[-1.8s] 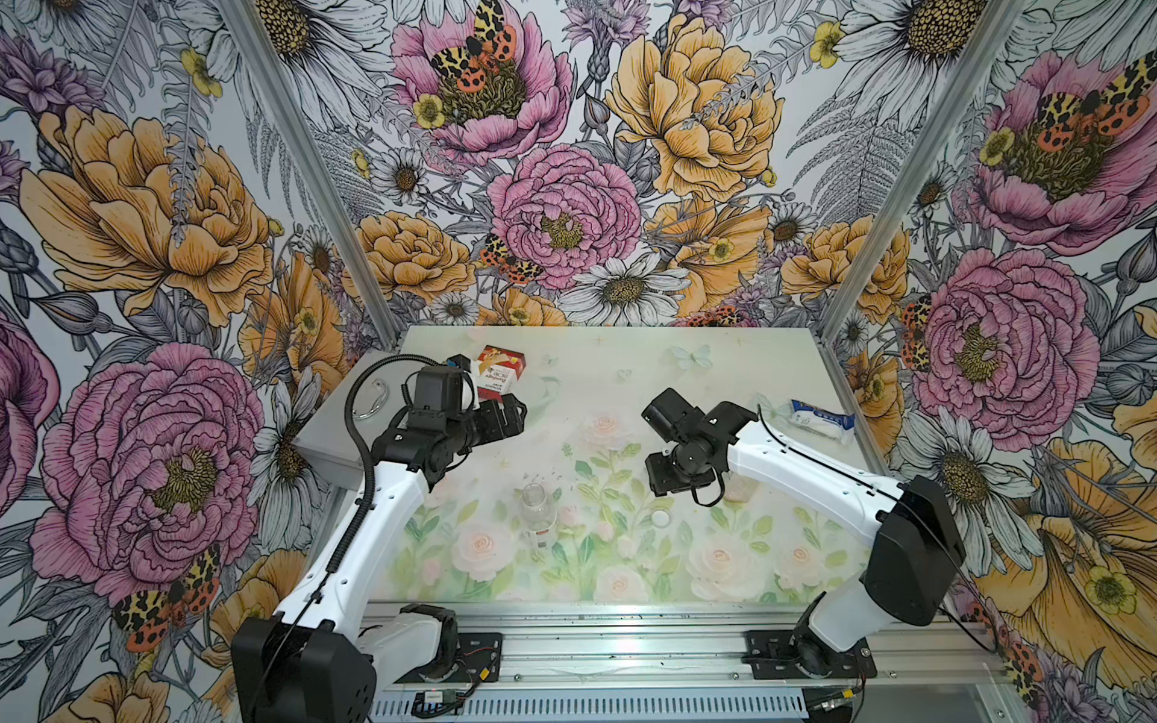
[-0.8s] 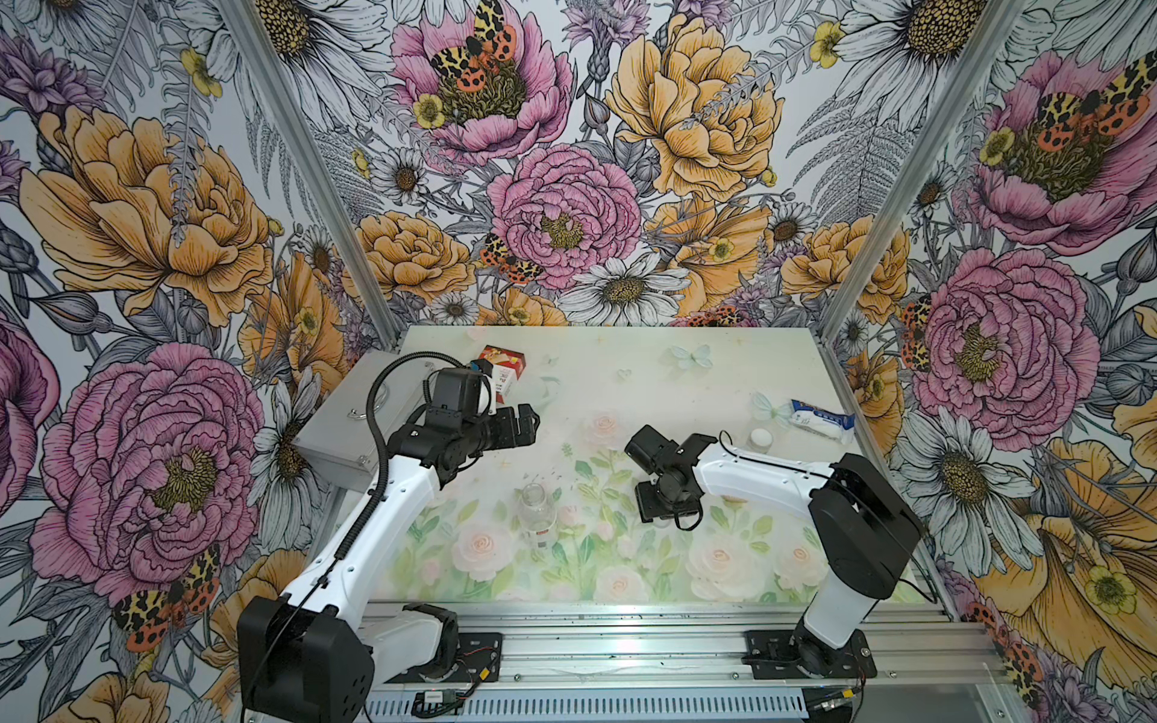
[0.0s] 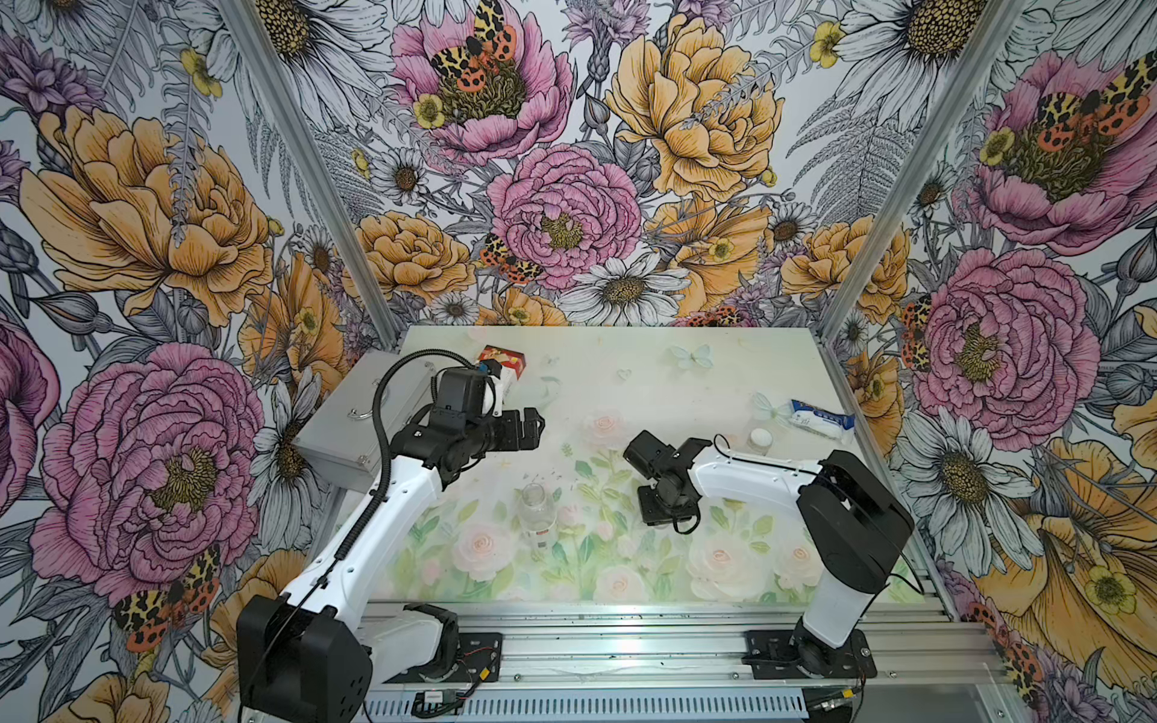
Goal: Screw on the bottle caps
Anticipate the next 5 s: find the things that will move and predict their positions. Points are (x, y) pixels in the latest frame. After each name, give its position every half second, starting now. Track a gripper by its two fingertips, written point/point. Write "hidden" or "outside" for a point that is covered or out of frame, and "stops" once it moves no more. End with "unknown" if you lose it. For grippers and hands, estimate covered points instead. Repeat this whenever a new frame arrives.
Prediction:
white bottle cap: hidden hidden (660, 392) (651, 392) (646, 392) (644, 391) (644, 390) hidden hidden hidden (638, 483)
robot's left gripper: (498, 425)/(543, 424) (529, 403)/(570, 415) (576, 402)/(611, 394) (618, 408)/(627, 378) (645, 401)/(650, 369) (651, 397)/(656, 373) (649, 398)/(655, 380) (635, 418)/(649, 408) (637, 460)/(657, 457) (630, 488)/(651, 492) (623, 474)/(651, 477)
robot's right gripper: (649, 518)/(667, 516) (647, 475)/(664, 475) (651, 411)/(667, 405) (645, 396)/(660, 386) (640, 392)/(654, 383) (638, 388)/(653, 380) (635, 395)/(657, 383) (673, 417)/(701, 409) (684, 423)/(713, 420) (690, 428)/(719, 426) (693, 439)/(724, 439)

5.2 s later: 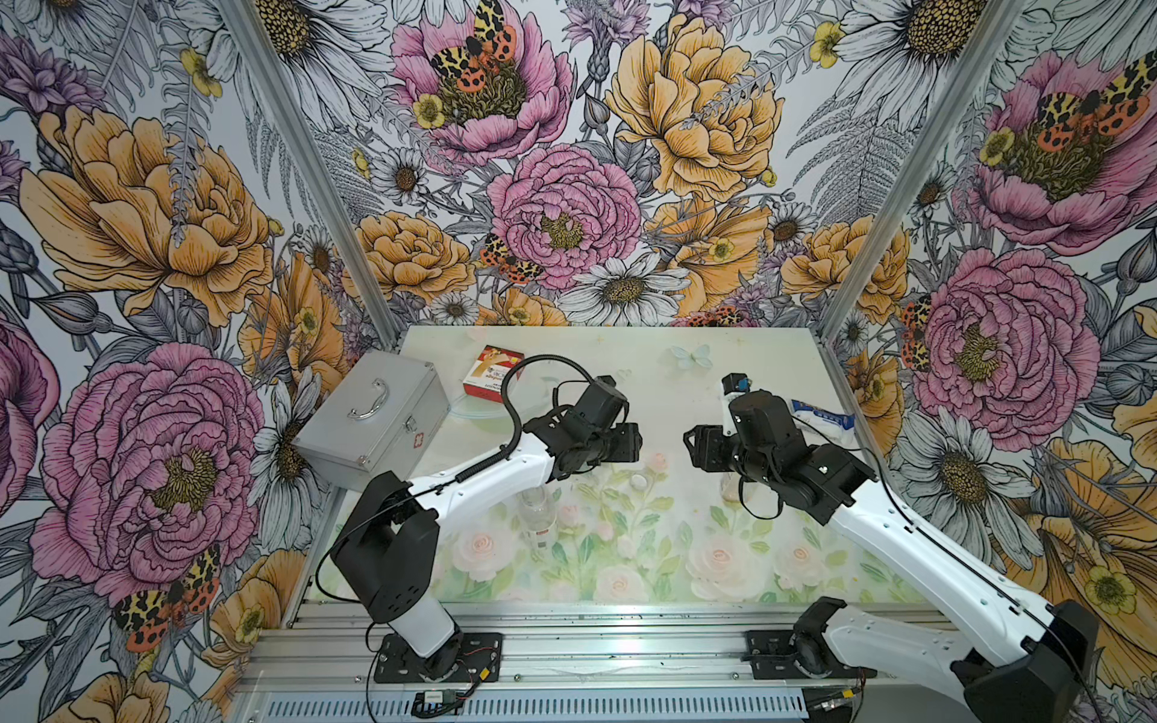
robot's left gripper: (612, 442)/(640, 442) (558, 418)/(587, 409) (547, 417)/(589, 407) (543, 412)/(586, 405) (547, 413)/(590, 408) (546, 411)/(590, 407) (546, 411)/(590, 407) (546, 412)/(590, 409) (557, 406)/(599, 415) (621, 395)/(648, 448) (637, 406)/(651, 450)
robot's right gripper: (685, 437)/(715, 437) (647, 450)/(675, 448) (634, 479)/(663, 473) (631, 485)/(654, 481) (636, 486)/(654, 483) (637, 494)/(657, 490) (637, 494)/(660, 488) (638, 490)/(656, 486) (643, 441)/(661, 441) (653, 397)/(665, 400) (635, 425)/(644, 427)

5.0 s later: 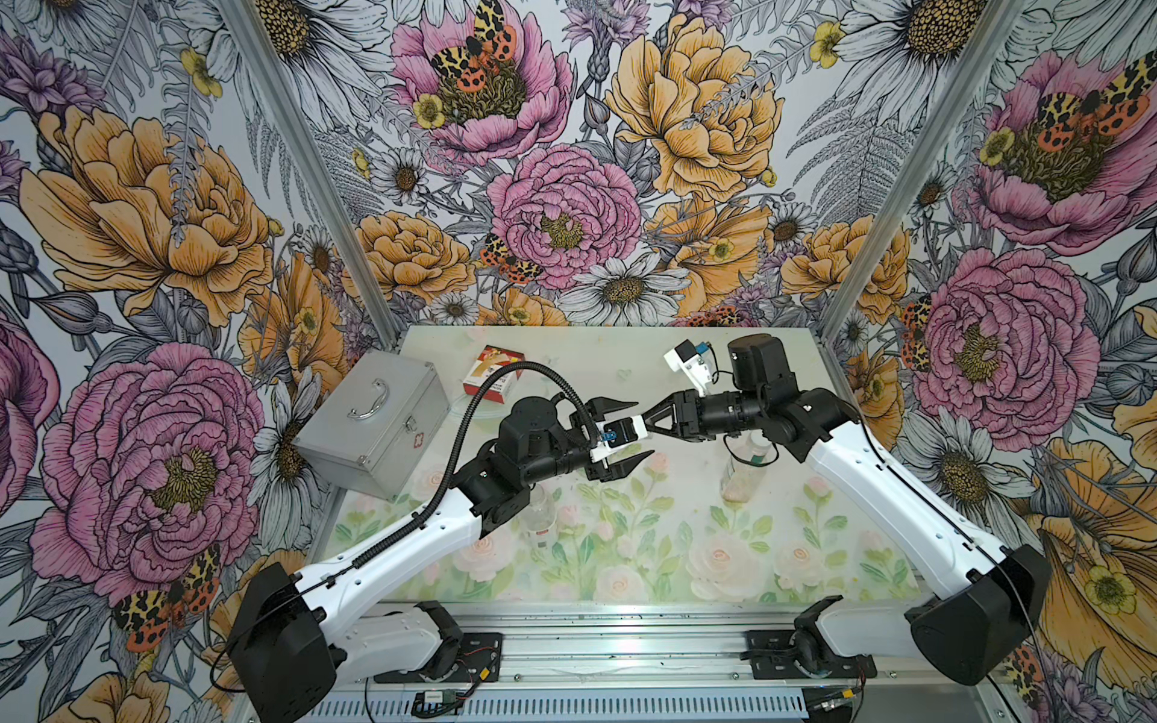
robot's left gripper: (637, 405)/(651, 450) (643, 416)/(652, 448) (643, 416)/(652, 451) (643, 420)/(650, 444) (637, 443)/(643, 466) (630, 465)/(634, 490) (595, 404)/(615, 425) (497, 388)/(528, 383) (466, 406)/(497, 394) (467, 413)/(498, 401) (470, 419)/(505, 407)
robot's right gripper: (636, 424)/(645, 426) (632, 429)/(640, 431) (631, 429)/(639, 431) (628, 429)/(641, 433) (691, 402)/(711, 411) (711, 414)/(737, 422) (690, 436)/(714, 438) (617, 458)/(641, 449) (569, 491)/(591, 478) stops

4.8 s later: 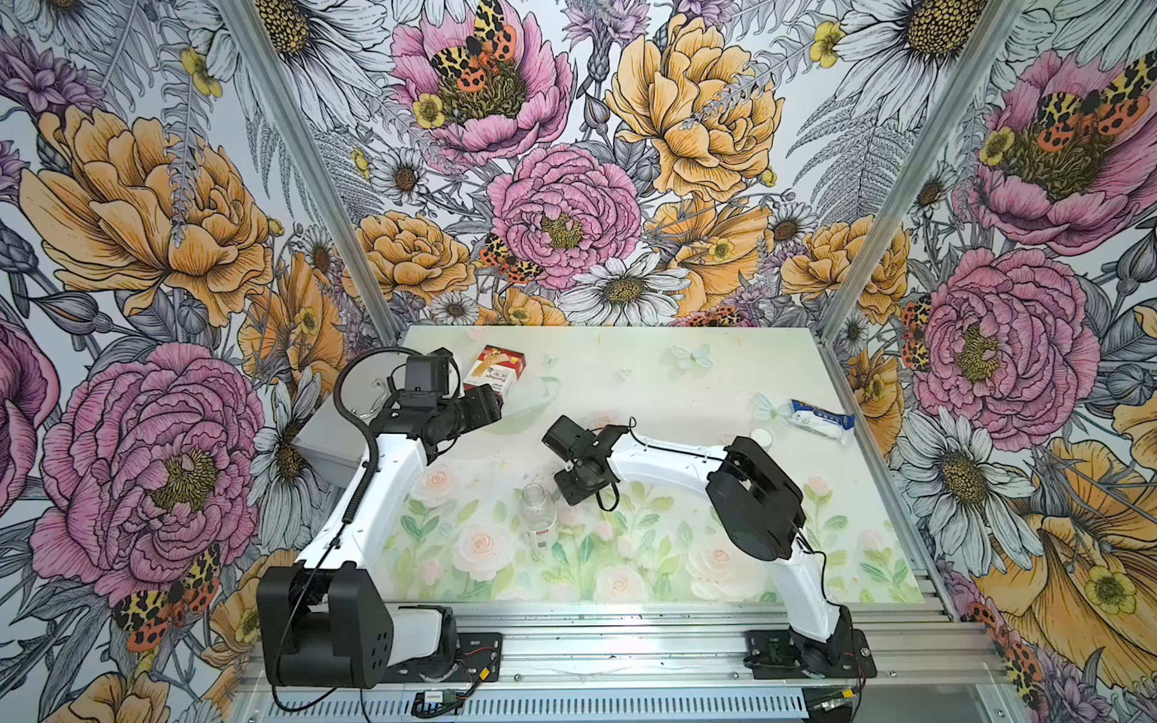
clear plastic bottle: (537, 508) (537, 508) (537, 508) (537, 508) (537, 508) (537, 511) (541, 513) (555, 506) (594, 480) (616, 466) (624, 464)
robot's left gripper: (468, 415)/(499, 402) (468, 422)/(510, 409) (460, 429)/(502, 414) (458, 430)/(501, 414) (458, 430)/(501, 415) (458, 431)/(501, 415) (460, 433)/(502, 416) (469, 438)/(511, 422) (511, 430)/(551, 429) (567, 421)/(597, 448) (603, 434)/(626, 472)
robot's right gripper: (567, 492)/(583, 482) (588, 462)/(605, 454) (552, 466)/(568, 454) (527, 493)/(543, 478) (531, 495)/(547, 480) (523, 500)/(539, 485) (524, 504)/(540, 488) (541, 488)/(556, 472) (596, 456)/(612, 444) (611, 438)/(627, 429) (617, 441)/(633, 432)

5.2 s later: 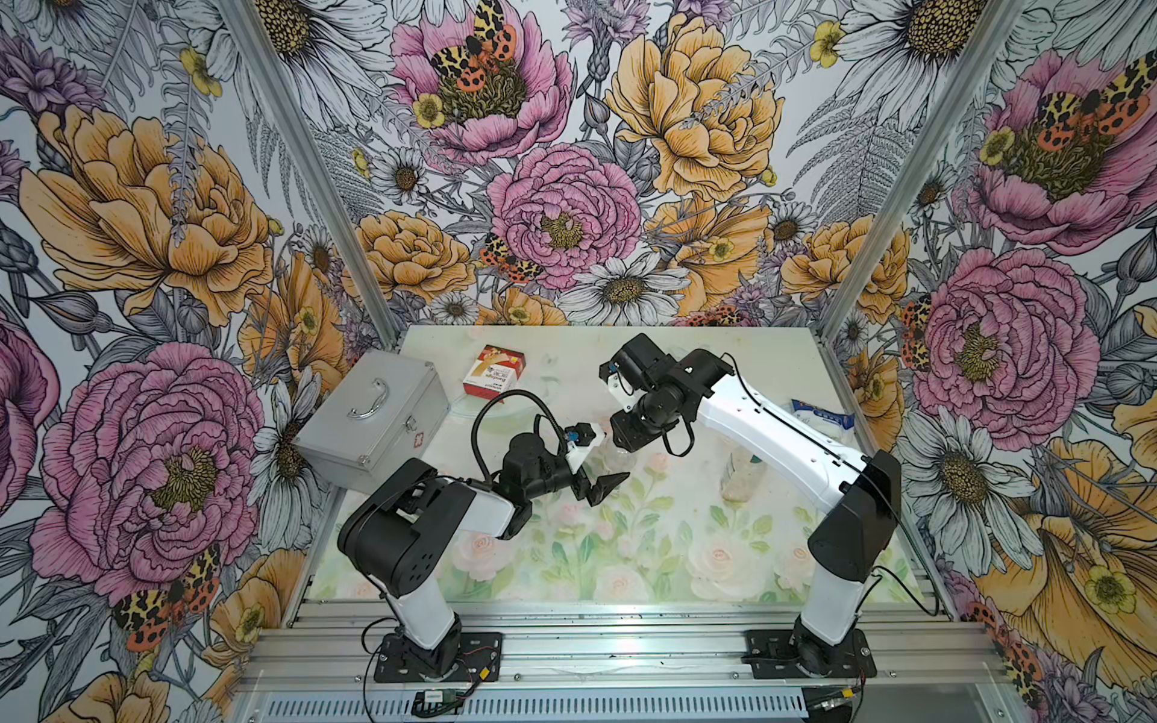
clear plastic bottle: (625, 465) (627, 468) (629, 474) (632, 481) (636, 484) (638, 488) (636, 488) (634, 481) (633, 474) (636, 469) (636, 460)
robot's left gripper: (606, 437)/(628, 474) (623, 441)/(637, 470) (630, 451)/(639, 476) (636, 462)/(643, 488) (647, 467)/(651, 495) (653, 477)/(655, 507) (646, 478)/(649, 507) (639, 463)/(646, 491) (638, 452)/(647, 479) (639, 445)/(649, 472) (642, 434)/(653, 460)
robot's right gripper: (618, 442)/(634, 433) (620, 444)/(636, 435) (623, 454)/(635, 440) (632, 466)/(639, 448) (646, 472)/(648, 452) (661, 483)/(658, 462) (651, 484)/(655, 466) (636, 464)/(651, 454) (630, 456)/(653, 448) (647, 434)/(675, 421) (636, 431)/(664, 414)

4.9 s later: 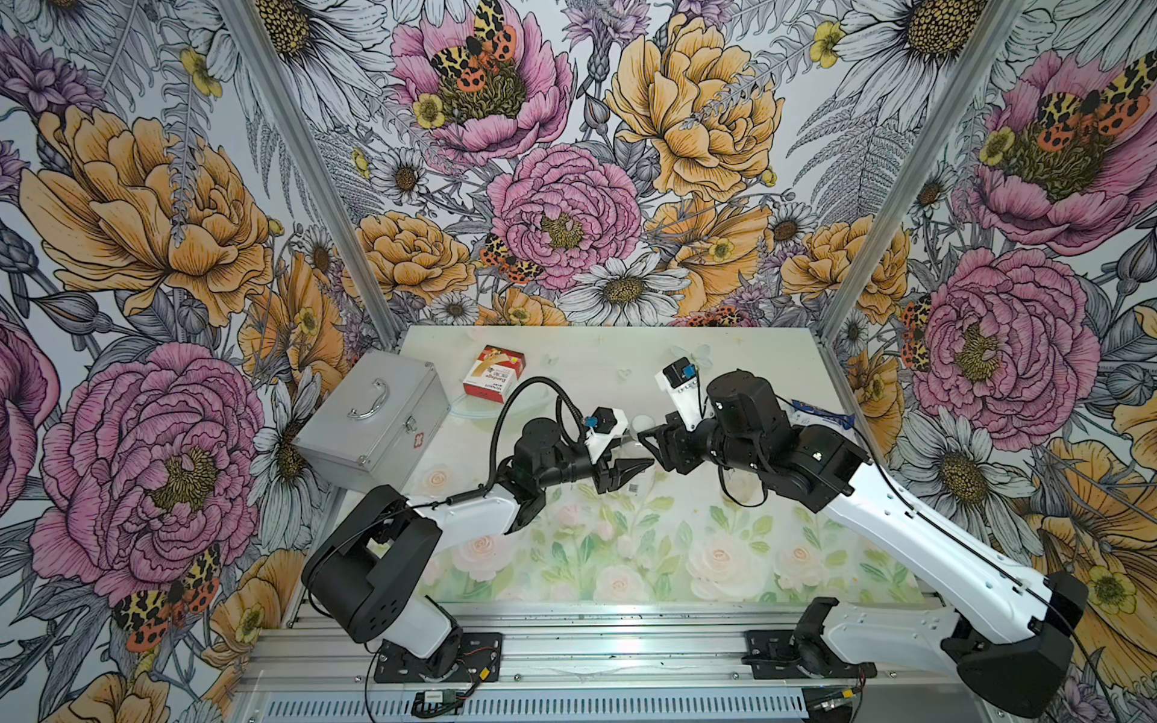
white bottle cap: (642, 425) hidden hidden hidden hidden (645, 419) hidden hidden (644, 441) (647, 449) (646, 453)
clear plastic bottle: (636, 461) (636, 457) (636, 459) (635, 457) (638, 457) (641, 458) (640, 460) (638, 463) (638, 471) (638, 482) (638, 486)
robot's left gripper: (642, 436)/(653, 461) (641, 434)/(653, 458) (643, 435)/(654, 459) (642, 430)/(653, 454) (644, 433)/(657, 456) (647, 434)/(659, 458) (645, 437)/(658, 460) (646, 438)/(658, 461) (652, 443)/(661, 471) (655, 459)/(658, 491) (655, 466)/(657, 498)
robot's right gripper: (640, 436)/(666, 420) (630, 423)/(658, 407) (620, 413)/(648, 401) (637, 420)/(665, 407) (616, 404)/(644, 395) (637, 422)/(663, 410) (635, 421)/(664, 411) (618, 407)/(648, 400) (638, 434)/(657, 414) (632, 465)/(638, 433) (633, 455)/(637, 432)

